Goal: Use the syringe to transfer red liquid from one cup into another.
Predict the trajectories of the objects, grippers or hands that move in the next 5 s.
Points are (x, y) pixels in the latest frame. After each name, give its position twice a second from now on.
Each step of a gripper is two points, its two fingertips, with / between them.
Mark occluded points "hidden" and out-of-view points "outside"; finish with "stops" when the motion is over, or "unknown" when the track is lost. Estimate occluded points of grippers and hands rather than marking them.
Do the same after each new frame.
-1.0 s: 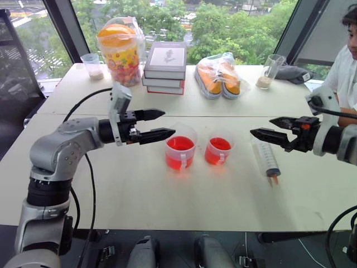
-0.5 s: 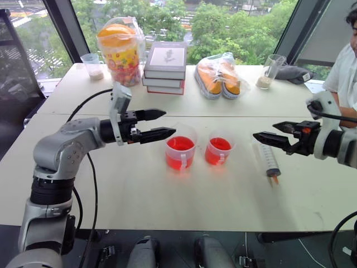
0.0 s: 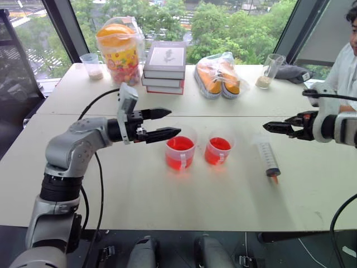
clear syringe with orange tip: (267, 157) (267, 157) (270, 157) (272, 147) (230, 67) (191, 112) (186, 128) (187, 132) (188, 132) (188, 130) (189, 128)
left gripper: (172, 112)/(181, 130) (175, 114)/(186, 133) (174, 116)/(184, 135) (173, 109)/(184, 130) (172, 98)/(182, 118) (164, 98)/(173, 117) (173, 103)/(181, 123) (187, 108)/(193, 126) (194, 107)/(199, 118) (194, 104)/(197, 110) (194, 99)/(196, 101)
right gripper: (263, 126)/(283, 121) (259, 142)/(267, 140) (257, 148)/(267, 141) (256, 140)/(266, 135) (217, 60)/(237, 50) (181, 106)/(197, 99) (176, 124)/(191, 114) (178, 130)/(191, 119) (177, 129)/(192, 119) stops

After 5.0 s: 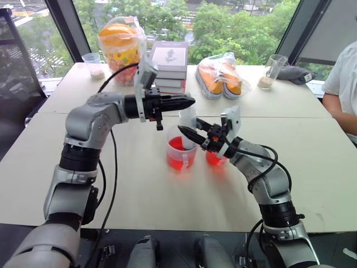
clear syringe with orange tip: (189, 128) (188, 126) (196, 103) (218, 68) (230, 100) (230, 109) (229, 109) (231, 110) (230, 112) (235, 108) (254, 91)
left gripper: (194, 99)/(196, 101) (187, 94)/(192, 106) (173, 91)/(183, 111) (176, 91)/(184, 111) (211, 75)/(218, 98) (240, 76)/(244, 100) (243, 76)/(246, 81) (243, 83)/(245, 85) (238, 89)/(239, 92) (232, 86)/(235, 91) (204, 86)/(209, 97)
right gripper: (177, 126)/(192, 117) (177, 126)/(192, 116) (184, 106)/(200, 97) (204, 72)/(223, 65) (218, 99)/(236, 94) (218, 108)/(236, 103) (215, 109)/(233, 104) (218, 110)/(237, 104) (217, 109)/(236, 103) (222, 104)/(241, 97) (242, 85)/(261, 79)

